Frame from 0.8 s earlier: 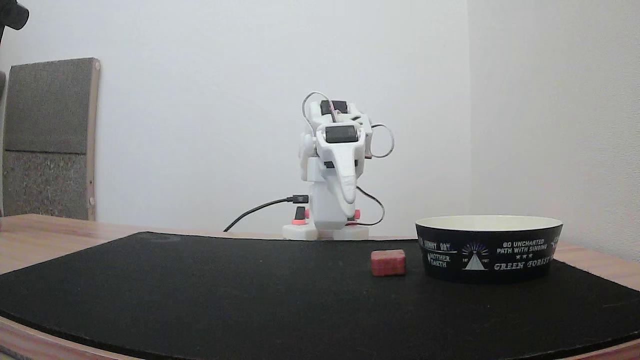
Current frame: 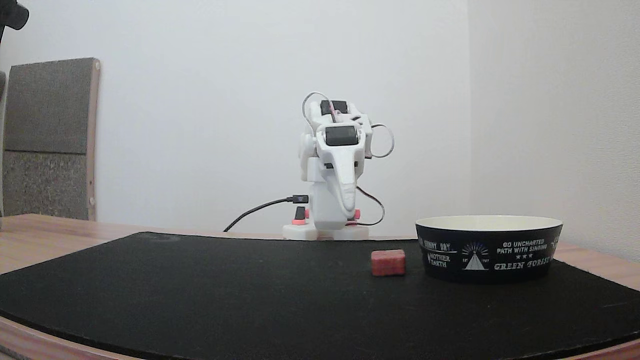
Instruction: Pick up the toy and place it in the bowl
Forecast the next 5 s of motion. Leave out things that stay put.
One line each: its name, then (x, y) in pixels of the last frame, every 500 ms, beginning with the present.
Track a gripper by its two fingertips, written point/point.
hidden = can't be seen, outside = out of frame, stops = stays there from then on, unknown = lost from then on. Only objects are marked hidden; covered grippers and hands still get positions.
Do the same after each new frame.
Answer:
red toy block: (388, 263) (388, 263) (388, 263) (388, 263) (388, 263) (388, 263) (388, 263) (388, 263) (384, 263) (424, 217) (474, 204)
white robot gripper: (350, 208)/(350, 216) (345, 190)/(346, 214) (340, 172)/(341, 212) (338, 166)/(340, 214) (350, 208)/(351, 231) (361, 251)/(363, 247) (382, 276)/(378, 261) (392, 281)/(385, 266) (386, 279)/(382, 267) (429, 224)/(418, 223) (487, 201)/(460, 210)

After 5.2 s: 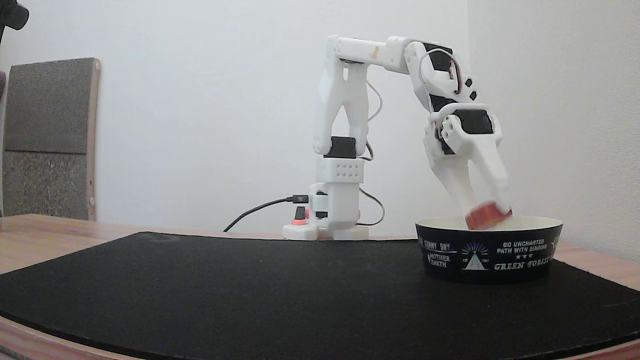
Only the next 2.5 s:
white robot gripper: (505, 210)/(471, 221) (393, 160)/(387, 198) (308, 136)/(322, 186) (333, 206)/(334, 213) (355, 221)/(353, 223) (348, 219)/(347, 222)

